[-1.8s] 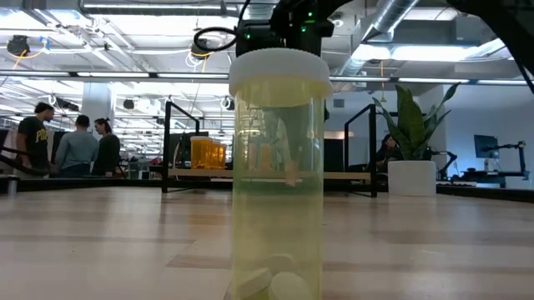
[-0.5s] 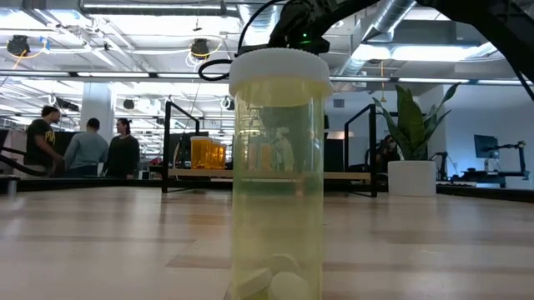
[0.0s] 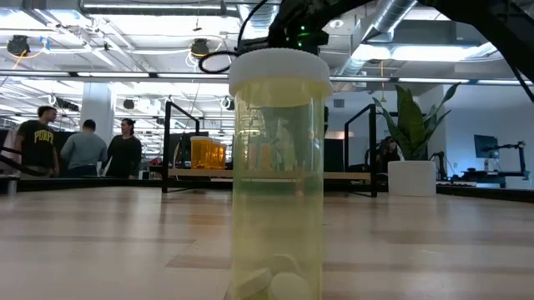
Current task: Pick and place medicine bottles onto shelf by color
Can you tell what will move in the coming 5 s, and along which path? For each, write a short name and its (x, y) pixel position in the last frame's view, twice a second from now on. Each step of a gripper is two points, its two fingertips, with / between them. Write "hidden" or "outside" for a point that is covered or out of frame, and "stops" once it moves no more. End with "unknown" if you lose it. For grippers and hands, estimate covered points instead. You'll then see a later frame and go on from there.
pink medicine bottle: (300, 178) (300, 178) (300, 178) (300, 178) (300, 178) (300, 178) (300, 178) (300, 178) (300, 178) (300, 178) (294, 165)
robot's left gripper: outside outside (230, 3)/outside (324, 84)/(333, 82) (315, 137)/(328, 138) (301, 158)/(315, 160) (305, 158)/(320, 159) (301, 169)/(317, 171) (305, 170)/(316, 171) (307, 171)/(315, 171) (307, 161)/(315, 160)
robot's right gripper: (313, 168)/(316, 165) (343, 115)/(341, 117) (447, 52)/(442, 64) outside/(532, 74) outside (532, 120)/(526, 120) stops

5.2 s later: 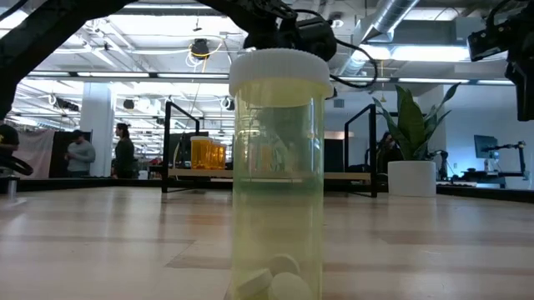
pink medicine bottle: (290, 157) (270, 145) (253, 145) (249, 152) (248, 153) stops
robot's left gripper: (300, 153)/(307, 152) (267, 134)/(273, 134) (243, 129)/(248, 128) (240, 143)/(244, 143) (243, 146)/(246, 145) (240, 148)/(243, 148) (238, 149)/(241, 149) (238, 150)/(242, 150) (239, 149)/(244, 149) (244, 132)/(250, 130) (271, 86)/(271, 80)
robot's right gripper: (532, 120)/(525, 120) (524, 122)/(521, 121) (516, 123)/(517, 122) stops

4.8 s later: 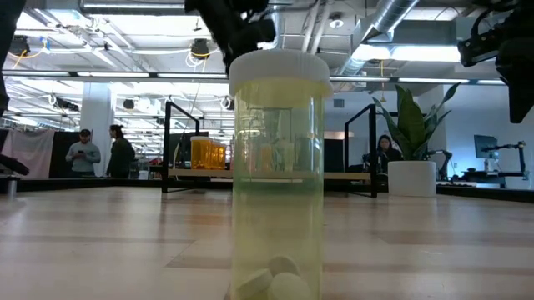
robot's left gripper: (263, 97)/(266, 93) (297, 46)/(304, 29) outside outside outside outside outside outside outside outside outside
robot's right gripper: (516, 123)/(517, 122) (516, 123)/(517, 122) (516, 124)/(517, 123) (516, 128)/(517, 125) (516, 135)/(516, 129) outside outside outside outside outside outside

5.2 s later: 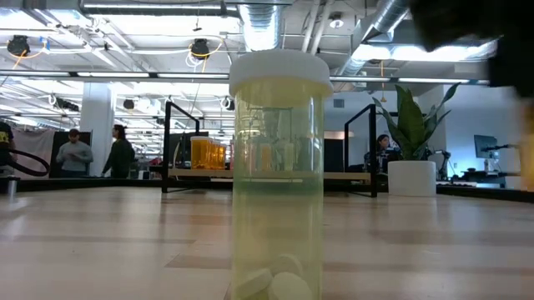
orange medicine bottle: (532, 147) (426, 159) (320, 172) (298, 176) stops
robot's left gripper: outside outside (210, 13)/(218, 8) (212, 19)/(222, 15) (212, 19)/(223, 15) (218, 20)/(228, 16) (291, 80)/(296, 78) (300, 107)/(307, 103) (320, 126)/(328, 123) (313, 162)/(321, 163) (311, 164)/(319, 165)
robot's right gripper: outside (323, 129)/(334, 137) (304, 156)/(311, 158) (304, 168)/(309, 168) (299, 167)/(306, 167) (337, 89)/(341, 98) (483, 67)/(489, 80) outside outside stops

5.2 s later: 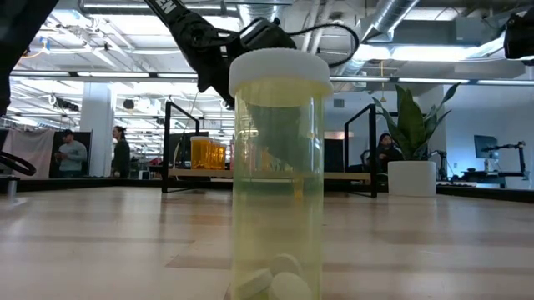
orange medicine bottle: (298, 178) (298, 178) (294, 166) (286, 154) (274, 149) (269, 150) (269, 152) stops
orange medicine bottle: (201, 152) (201, 152) (201, 152) (201, 152) (201, 152) (201, 152) (201, 152) (201, 152) (174, 158) (128, 168) (102, 174)
robot's left gripper: (310, 168)/(318, 170) (312, 178)/(318, 179) (313, 175)/(317, 175) (299, 138)/(303, 137) (286, 134)/(293, 132) (269, 141)/(277, 141) (265, 143)/(272, 143) (265, 151)/(272, 151) (265, 153)/(273, 153) (266, 157)/(274, 156) (265, 158)/(276, 157)

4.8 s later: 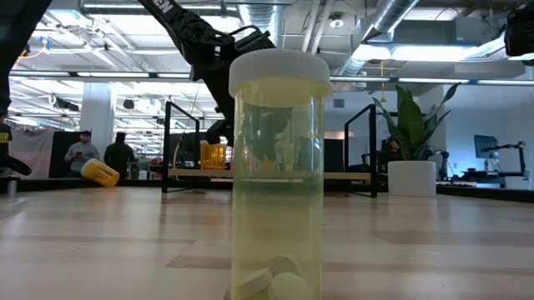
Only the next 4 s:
robot's left gripper: (263, 160)/(273, 159) (269, 152)/(282, 151) (267, 116)/(280, 114) (275, 64)/(285, 56) (268, 19)/outside outside outside (304, 72)/outside (317, 78)/(334, 20)

